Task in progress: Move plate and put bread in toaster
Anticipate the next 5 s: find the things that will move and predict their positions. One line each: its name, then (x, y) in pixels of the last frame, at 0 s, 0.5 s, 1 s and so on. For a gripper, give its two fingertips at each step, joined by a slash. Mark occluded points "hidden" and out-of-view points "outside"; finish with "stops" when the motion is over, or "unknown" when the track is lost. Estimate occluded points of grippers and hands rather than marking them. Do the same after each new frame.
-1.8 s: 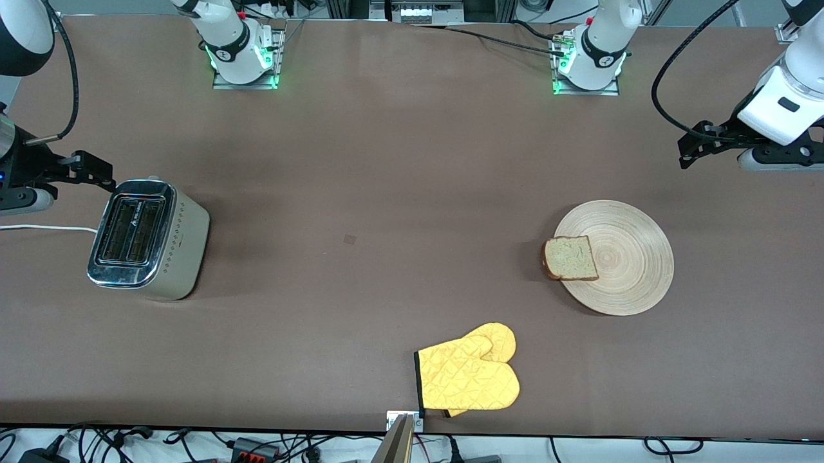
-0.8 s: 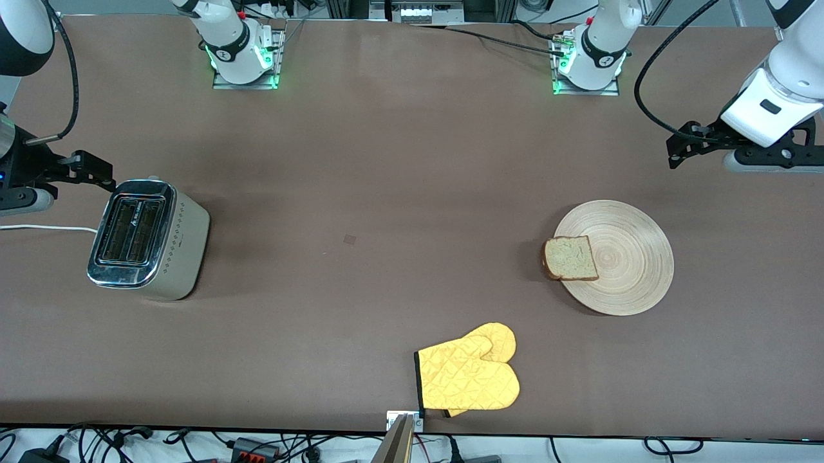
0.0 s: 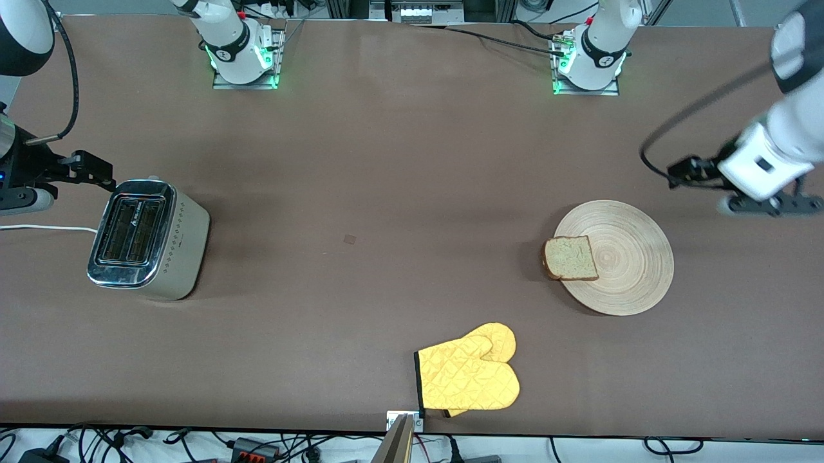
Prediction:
round wooden plate: (613, 257) (613, 257) (613, 257) (613, 257) (613, 257) (606, 249) (561, 241) (496, 239) (429, 238) (388, 238) (388, 238)
slice of bread: (570, 258) (570, 258) (570, 258) (570, 258) (570, 258) (561, 250) (515, 236) (451, 233) (386, 236) (346, 238) (346, 238)
robot's left gripper: (672, 184)/(721, 185) (706, 226)/(745, 227) (704, 261)/(723, 266) (677, 261)/(688, 266) (656, 254)/(660, 256) (650, 243)/(650, 244) (616, 243)/(616, 244) (513, 240)/(514, 241) (443, 234)/(444, 235) (433, 233)/(439, 236) (481, 235)/(498, 252)
robot's right gripper: (58, 194)/(111, 187) (58, 194)/(111, 187) (59, 194)/(111, 187) (59, 194)/(111, 187) (59, 194)/(111, 187) (55, 193)/(107, 187) (54, 193)/(107, 187) (55, 193)/(108, 187) (72, 189)/(124, 180) (26, 166)/(79, 163) (22, 189)/(70, 189)

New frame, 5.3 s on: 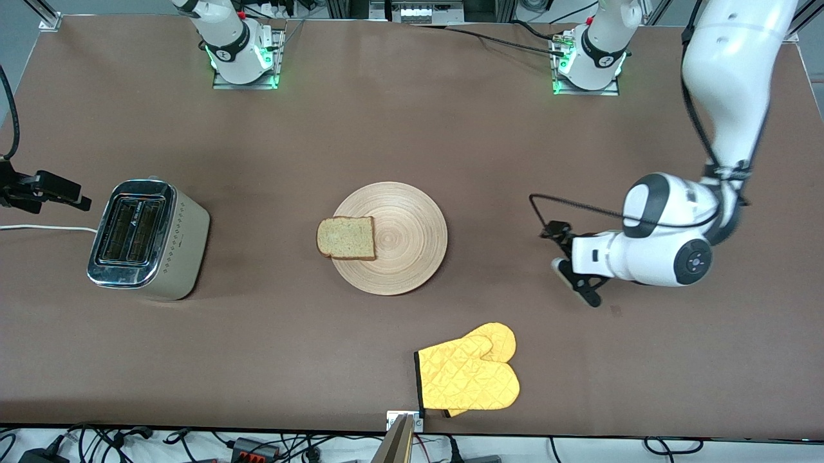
robot's left gripper: (542, 234)/(564, 260) (624, 206)/(660, 234) (668, 194)/(721, 207) (689, 188)/(743, 190) (683, 182)/(737, 184) (684, 181)/(738, 182) (680, 179)/(735, 181) (680, 178)/(734, 180) (679, 176)/(733, 179) (675, 175)/(729, 178) (673, 174)/(727, 176)
robot's right gripper: (42, 208)/(87, 206) (114, 227)/(153, 220) (199, 243)/(233, 242) (260, 257)/(291, 259) (285, 260)/(309, 262) (295, 256)/(315, 255) (306, 253)/(326, 252) (313, 250)/(327, 250) (315, 248)/(328, 248) (323, 246)/(330, 246) (321, 249)/(323, 249)

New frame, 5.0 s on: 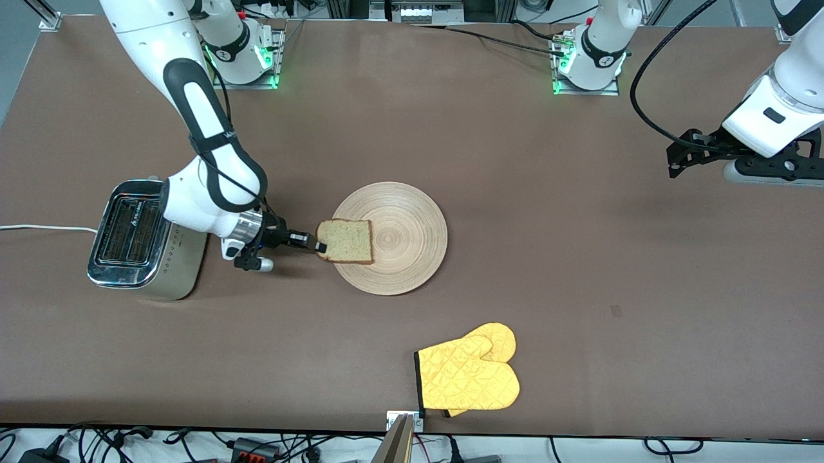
slice of bread: (345, 240) (304, 250) (219, 226) (124, 201) (106, 215) (113, 230) (128, 235) (143, 237) stops
robot's right gripper: (322, 249)/(324, 249) (282, 255)/(283, 255) (179, 228)/(181, 228) (86, 204)/(90, 205) (79, 227)/(84, 227) (89, 241)/(93, 241) (96, 256)/(104, 257) (79, 257)/(117, 263) (67, 250)/(112, 259) (60, 270)/(100, 279) (80, 248)/(119, 255)

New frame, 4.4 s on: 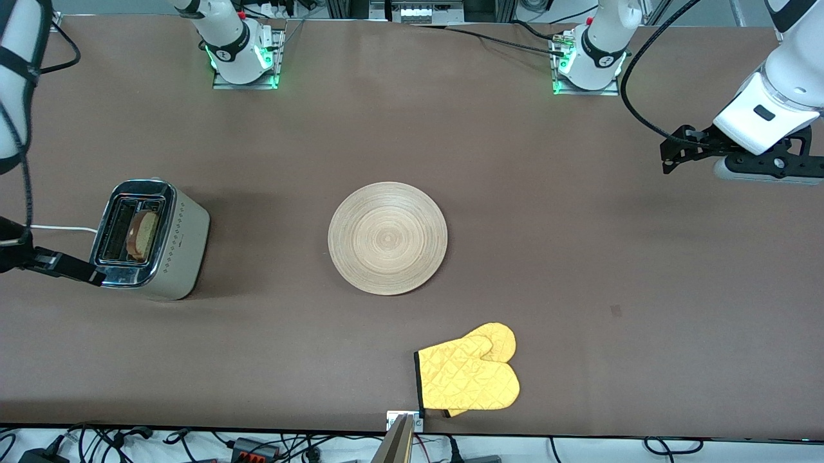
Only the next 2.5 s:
robot's right gripper: (59, 270)/(100, 279) (80, 248)/(119, 256) (80, 240)/(122, 247) (61, 219)/(108, 226) (55, 193)/(101, 200) (48, 182)/(94, 189)

